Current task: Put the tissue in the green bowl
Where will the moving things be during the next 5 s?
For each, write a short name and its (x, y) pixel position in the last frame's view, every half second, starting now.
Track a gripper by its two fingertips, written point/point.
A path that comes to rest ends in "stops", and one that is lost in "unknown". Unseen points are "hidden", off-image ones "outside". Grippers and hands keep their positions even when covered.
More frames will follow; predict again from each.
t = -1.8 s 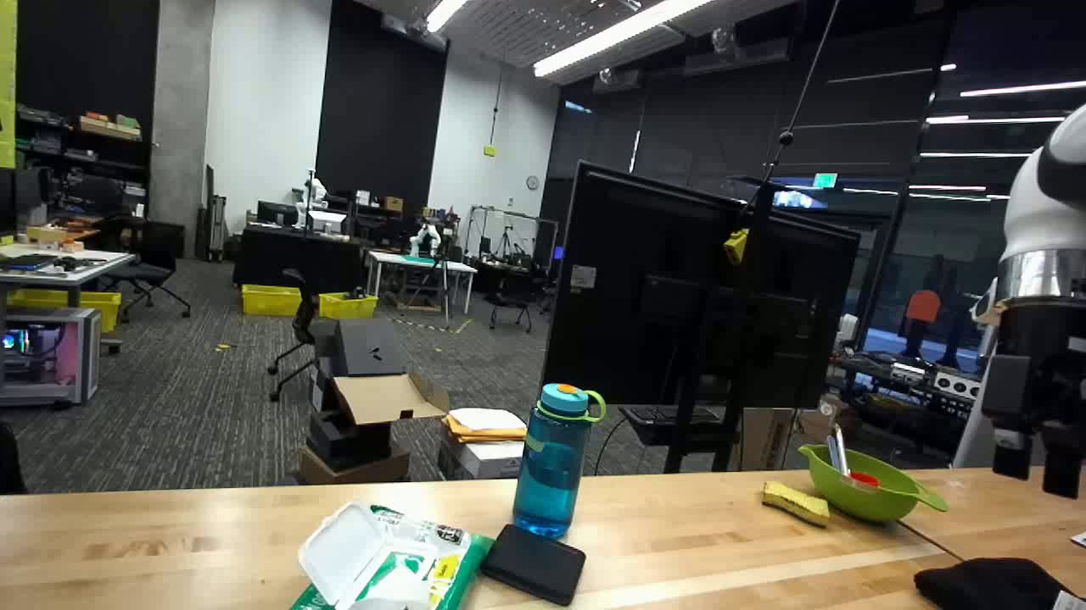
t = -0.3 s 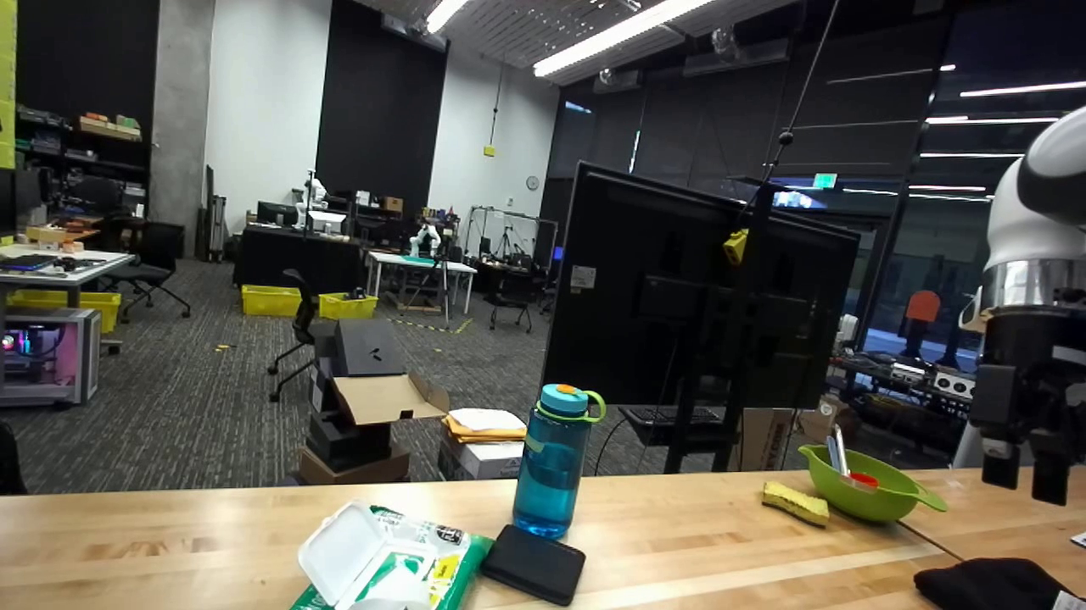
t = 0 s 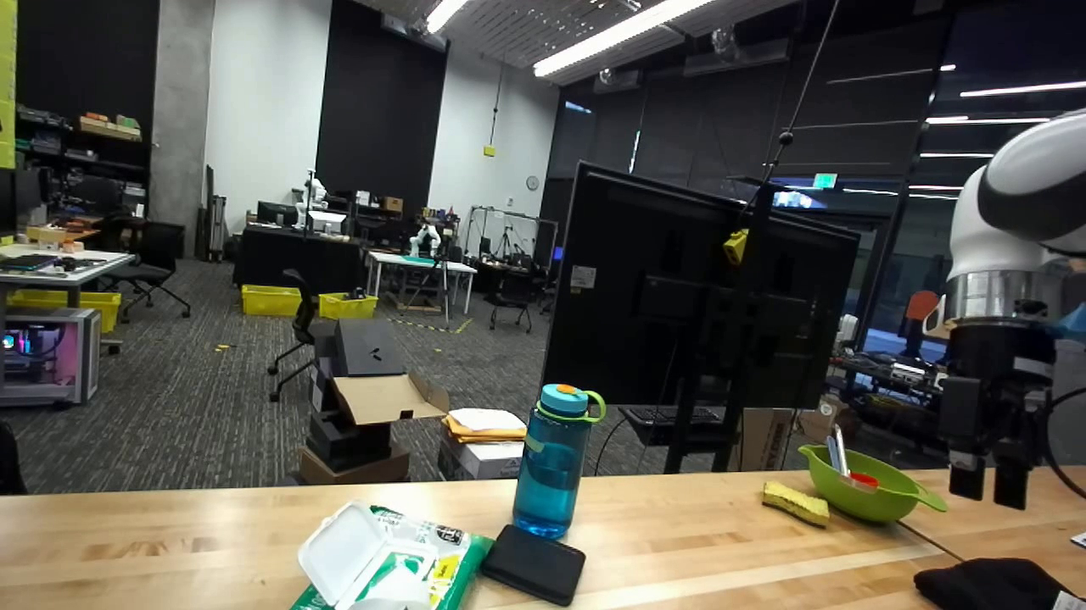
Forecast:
gripper: (1006, 508)/(967, 499) (904, 524)/(876, 529) (809, 539)/(789, 560) (734, 553)/(713, 584) (658, 583)/outside outside outside outside outside outside outside

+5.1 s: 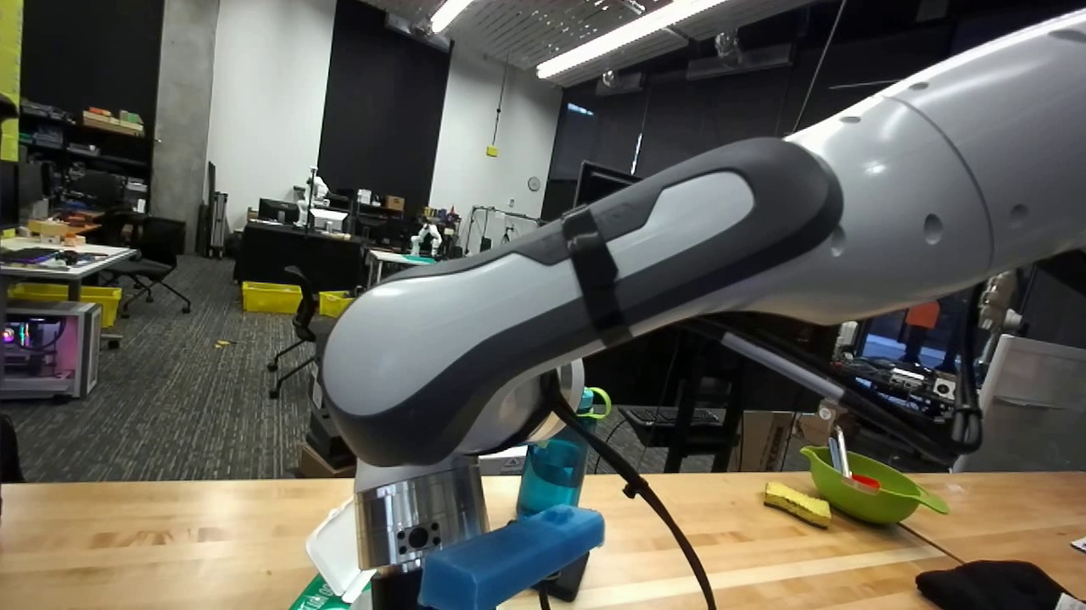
white tissue: hidden hidden hidden (557, 593) (618, 580) (732, 557) (831, 537) (885, 523) (904, 512) (913, 488) (902, 448)
gripper: outside outside outside outside (664, 603)/(663, 604) (774, 568)/(774, 568) (859, 542)/(858, 542) (900, 513)/(900, 513) (921, 486)/(920, 486) (932, 456)/(931, 456) (918, 414)/(918, 414)

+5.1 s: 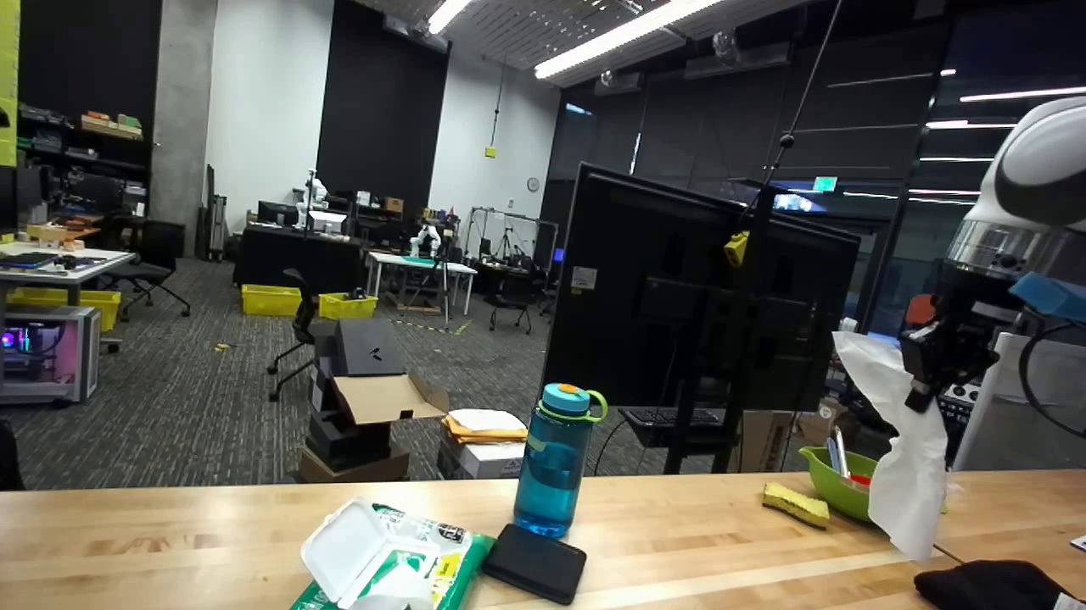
white tissue: (899, 442) (890, 415) (883, 403) (876, 392) (876, 391) (876, 393) (877, 390) (880, 382) (882, 374) (877, 374) (855, 382)
gripper: (916, 410)/(916, 410) (906, 389)/(906, 389) (893, 378)/(892, 378) (891, 371)/(890, 371) (890, 370)/(890, 370) (890, 371)/(890, 371) (886, 378)/(886, 377) (885, 369)/(884, 369) (902, 359)/(902, 359) (895, 359)/(894, 359) (871, 371)/(870, 371)

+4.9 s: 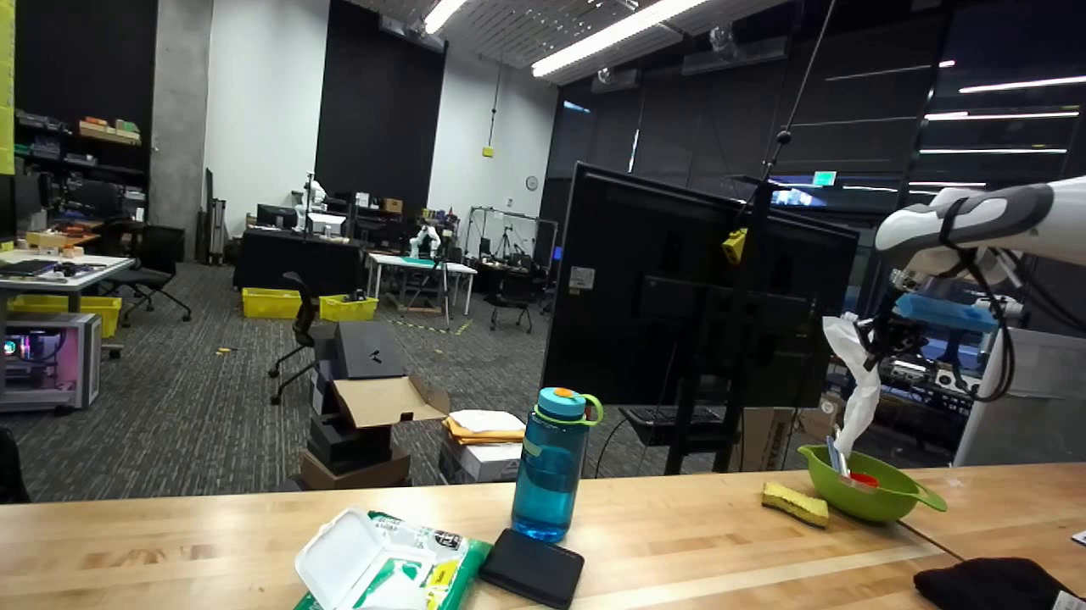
white tissue: (855, 380) (858, 396) (866, 411) (869, 428) (874, 442) (873, 450) (866, 455) (857, 459) stops
gripper: (872, 370)/(872, 370) (875, 382)/(875, 382) (880, 399)/(880, 399) (884, 418)/(883, 418) (890, 437)/(890, 437) (896, 451)/(895, 450) (876, 456)/(876, 456) (876, 469)/(876, 469) (892, 474)/(878, 470) (903, 457)/(864, 446) (913, 422)/(864, 408)

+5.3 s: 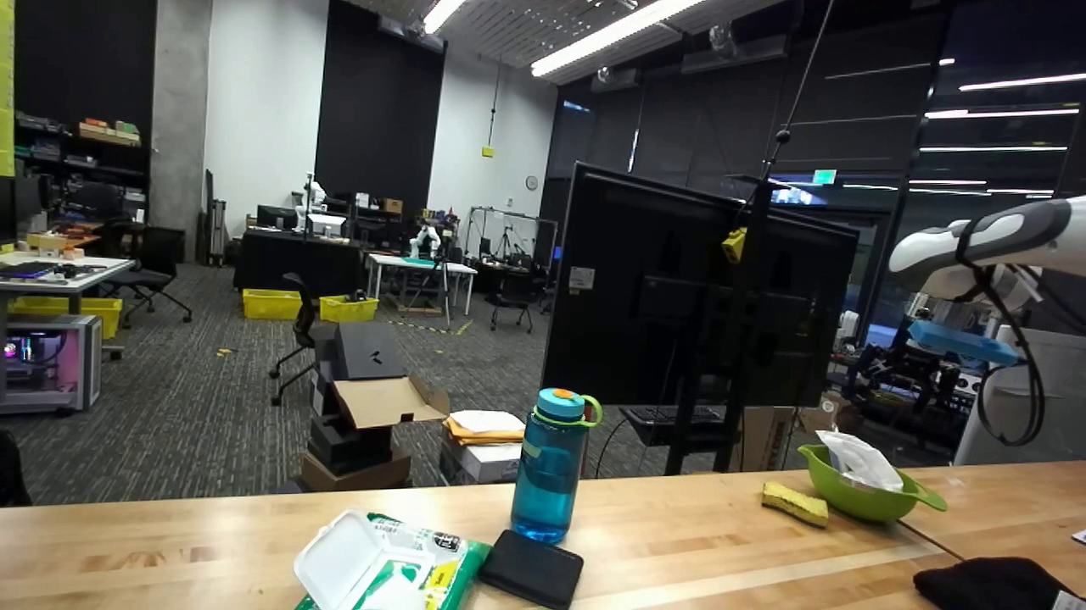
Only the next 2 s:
gripper: (917, 412)/(867, 397) (930, 411)/(876, 397) (959, 429)/(901, 417) (950, 443)/(893, 433) (910, 484)/(845, 476)

